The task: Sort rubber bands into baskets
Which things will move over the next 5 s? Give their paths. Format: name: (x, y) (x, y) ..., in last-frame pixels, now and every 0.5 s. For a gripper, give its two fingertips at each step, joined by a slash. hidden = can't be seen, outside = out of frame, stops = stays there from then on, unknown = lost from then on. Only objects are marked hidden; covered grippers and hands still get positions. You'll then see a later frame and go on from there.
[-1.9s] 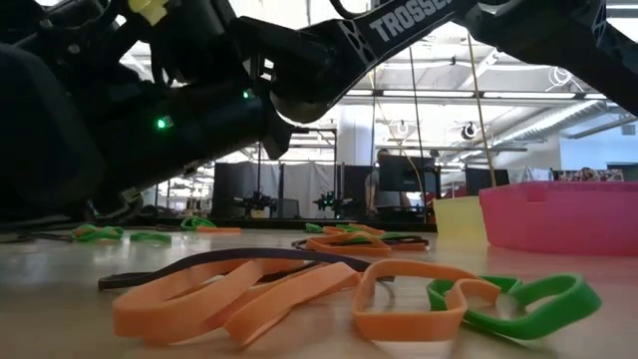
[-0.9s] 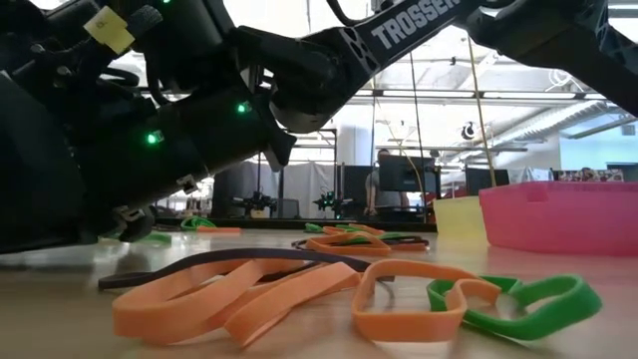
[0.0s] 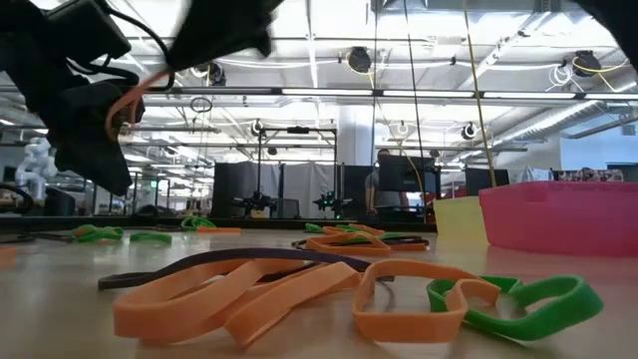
orange rubber band: (136, 104) (372, 116) (516, 151) (564, 182) hidden hidden hidden hidden hidden hidden hidden
orange rubber band: (365, 230) (365, 230) (365, 230) (365, 230) (365, 230) (365, 230) (365, 230) (365, 230) (365, 230) (368, 214) (395, 162)
robot's left gripper: (123, 195)/(128, 185) (128, 192)/(133, 183) (160, 174)/(171, 161) (184, 165)/(198, 148) (203, 168)/(218, 149) (196, 188)/(212, 168) (191, 186)/(205, 166) (185, 186)/(199, 164) stops
robot's right gripper: (172, 65)/(172, 65) (412, 71)/(412, 71) (541, 124)/(541, 124) (575, 153)/(575, 154) (583, 148)/(577, 153) (432, 97)/(438, 106) (371, 176)/(378, 180) (360, 209)/(367, 212) (374, 232)/(381, 233) (383, 234)/(383, 234) (381, 162)/(381, 162)

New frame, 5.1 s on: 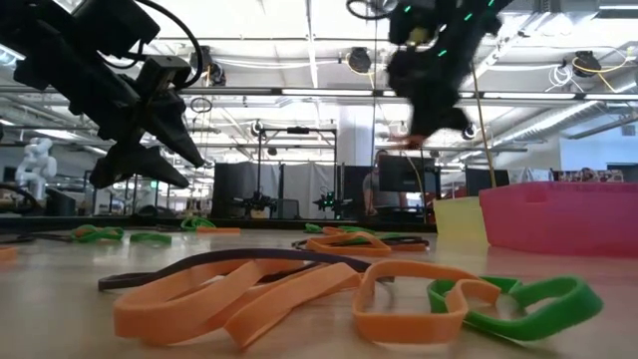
orange rubber band: (407, 143) (531, 149) (547, 162) hidden hidden hidden hidden hidden hidden hidden hidden
orange rubber band: (423, 300) (423, 300) (423, 300) (423, 300) (423, 300) (423, 301) (423, 302) (425, 307) (391, 242) (429, 80) (490, 127)
orange rubber band: (292, 302) (292, 302) (292, 302) (292, 302) (292, 302) (292, 302) (292, 302) (292, 302) (308, 311) stops
robot's left gripper: (186, 185)/(200, 164) (188, 185)/(202, 164) (187, 185)/(201, 164) (187, 185)/(201, 164) (180, 186)/(189, 165) (150, 199)/(152, 180) (153, 199)/(154, 182) (152, 200)/(152, 184) (157, 198)/(157, 183) (150, 200)/(149, 183) (147, 198)/(147, 179)
robot's right gripper: (410, 151)/(410, 151) (529, 145)/(529, 145) (553, 141)/(554, 141) (553, 140)/(558, 139) (388, 7)/(382, 41) outside/(290, 25) (421, 289)/(389, 295) outside (329, 168)/(329, 169) (410, 65)/(410, 65) (499, 98)/(499, 98)

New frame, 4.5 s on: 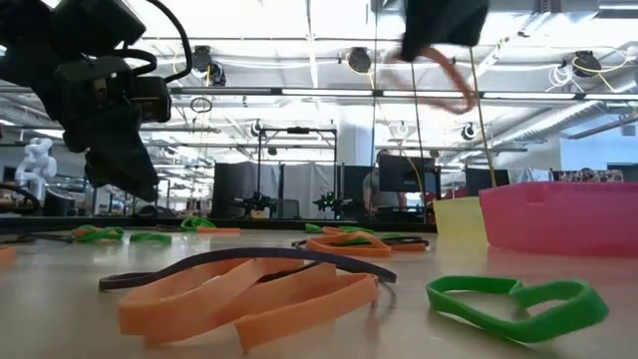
orange rubber band: (429, 80) (490, 127) (552, 175) (574, 197) hidden hidden hidden hidden hidden hidden hidden
orange rubber band: (349, 244) (349, 244) (349, 244) (349, 244) (349, 244) (349, 244) (349, 244) (348, 245) (348, 248) (349, 248) (357, 234)
robot's left gripper: (150, 200)/(149, 183) (147, 198)/(147, 179) (177, 158)/(183, 140) (195, 124)/(204, 108) (190, 127)/(200, 113) (171, 147)/(182, 135) (163, 154)/(174, 142) stops
robot's right gripper: (410, 65)/(410, 65) (499, 98)/(499, 98) (556, 177)/(556, 177) (552, 184)/(552, 184) (525, 159)/(525, 164) (379, 85)/(377, 94) (356, 187)/(355, 192) (361, 258)/(359, 256) (327, 225)/(327, 227) (372, 257)/(372, 255) (380, 232)/(381, 233)

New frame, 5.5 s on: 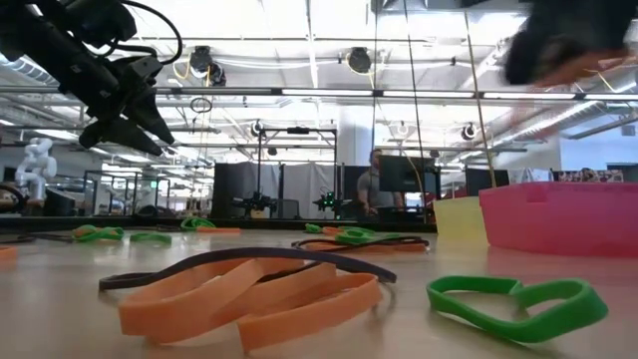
orange rubber band: (584, 76) hidden (569, 138) hidden hidden hidden hidden hidden hidden hidden hidden
orange rubber band: (308, 311) (308, 311) (308, 311) (308, 311) (308, 311) (308, 311) (308, 311) (315, 316) (320, 319) (337, 254) (432, 42)
robot's left gripper: (162, 154)/(173, 143) (164, 152)/(175, 142) (169, 152)/(180, 141) (169, 153)/(180, 142) (168, 154)/(179, 143) (168, 154)/(179, 143) (163, 158)/(173, 149) (160, 160)/(170, 151) (157, 162)/(166, 153) (154, 175)/(165, 164) (190, 134)/(196, 114)
robot's right gripper: (636, 49)/(635, 50) outside (612, 118)/(612, 118) (557, 135)/(555, 134) (534, 153)/(529, 151) (372, 12)/(362, 35) (358, 89)/(329, 125) (300, 259)/(284, 260) (393, 316)/(360, 310) (348, 206)/(348, 206) outside

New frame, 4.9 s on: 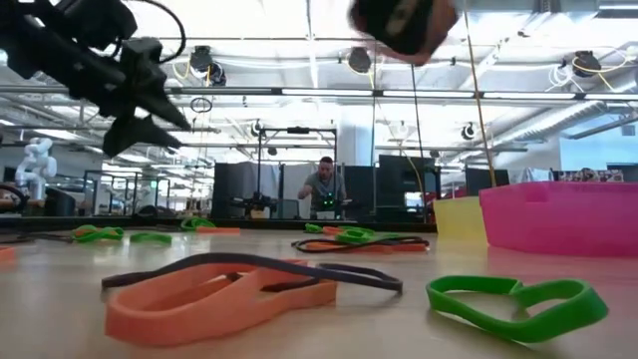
orange rubber band: (411, 32) (517, 82) (567, 151) hidden hidden hidden hidden hidden hidden hidden hidden
robot's left gripper: (184, 144)/(190, 125) (213, 111)/(215, 84) (227, 111)/(231, 85) (213, 114)/(222, 98) (212, 120)/(223, 106) (192, 141)/(206, 130) (184, 148)/(195, 140) (174, 154)/(183, 147) (171, 160)/(180, 154) stops
robot's right gripper: outside (541, 57)/(541, 57) (559, 141)/(559, 141) (577, 178)/(577, 178) (514, 134)/(507, 139) (315, 106)/(318, 111) (220, 160)/(227, 165) (204, 201)/(221, 204) (194, 202)/(213, 207) (208, 231)/(221, 230) (229, 203)/(229, 203)

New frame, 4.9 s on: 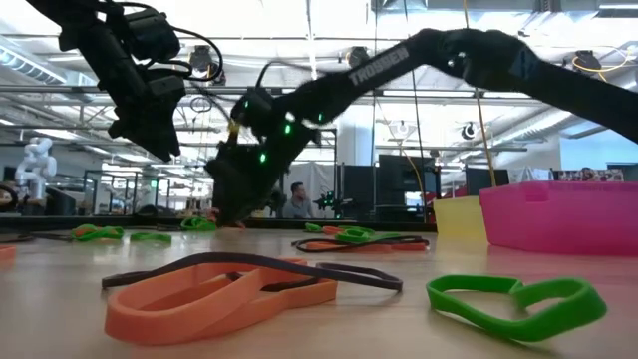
orange rubber band: (225, 219) (216, 228) (216, 228) (219, 228) (229, 227) (231, 229) (233, 231) (237, 231) (244, 220) (276, 185) (417, 113)
robot's left gripper: (170, 162)/(179, 156) (187, 153)/(198, 145) (158, 167)/(169, 161) (158, 168)/(168, 161) (162, 166)/(173, 159) (176, 159)/(189, 151) (152, 169)/(163, 163) (165, 165)/(175, 158) (162, 166)/(171, 160) (165, 165)/(174, 158) (176, 159)/(185, 152)
robot's right gripper: (218, 222)/(218, 222) (264, 138)/(264, 138) (205, 195)/(217, 200) (214, 242)/(226, 240) (279, 180)/(279, 180) (297, 55)/(297, 55) (227, 171)/(230, 171) (210, 222)/(227, 224) (211, 244)/(223, 244) (263, 162)/(263, 162) (416, 95)/(416, 95)

